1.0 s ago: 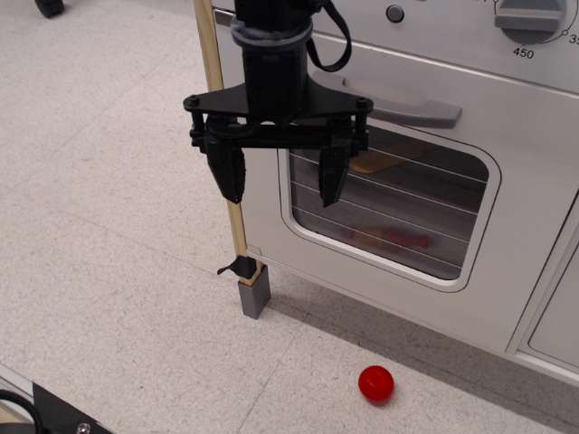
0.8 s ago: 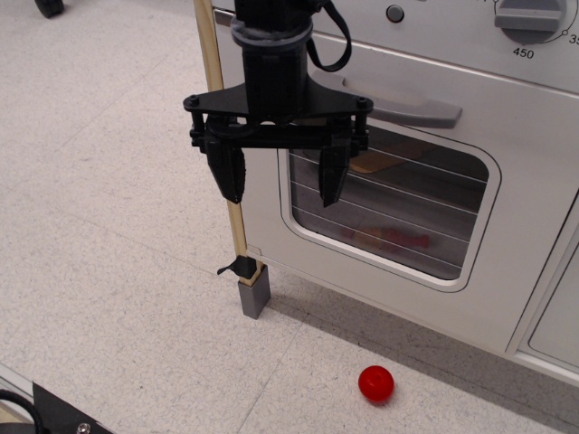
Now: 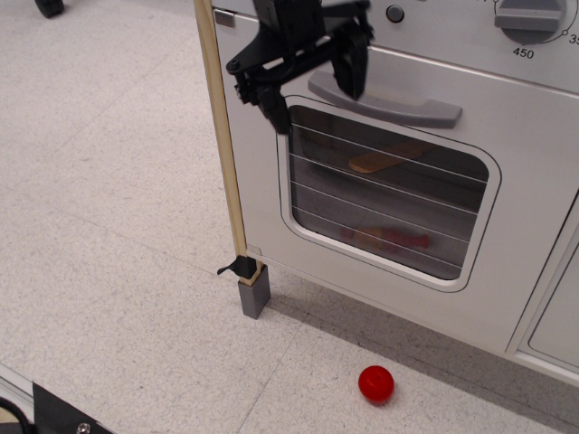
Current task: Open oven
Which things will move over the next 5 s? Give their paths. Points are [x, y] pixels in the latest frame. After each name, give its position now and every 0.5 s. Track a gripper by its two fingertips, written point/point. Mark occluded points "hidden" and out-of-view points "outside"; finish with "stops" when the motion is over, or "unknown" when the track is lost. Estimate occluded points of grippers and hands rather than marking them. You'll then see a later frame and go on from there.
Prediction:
white oven door with window and gray handle: [385, 184] [385, 184] [385, 184] [381, 200] [370, 230] [357, 240] [362, 237] [362, 237] [359, 239] [309, 261] [226, 271]
black two-finger gripper: [285, 134]/[356, 99] [305, 131]/[354, 83] [332, 149]/[369, 95] [316, 166]/[358, 110] [275, 182]/[329, 130] [255, 179]/[319, 140] [283, 145]/[348, 99] [371, 176]/[443, 128] [391, 225]/[463, 178] [272, 239]/[362, 203] [135, 219]/[231, 215]

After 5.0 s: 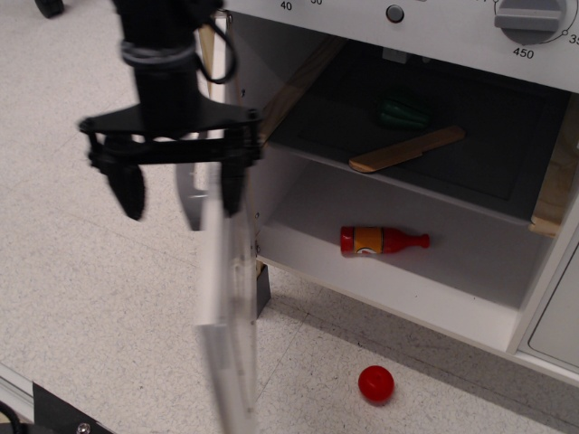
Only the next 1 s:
white oven door with window and gray handle: [226, 271] [178, 269] [165, 268]
black two-finger gripper: [135, 219]/[231, 215] [74, 190]/[159, 205] [57, 178]/[138, 190]

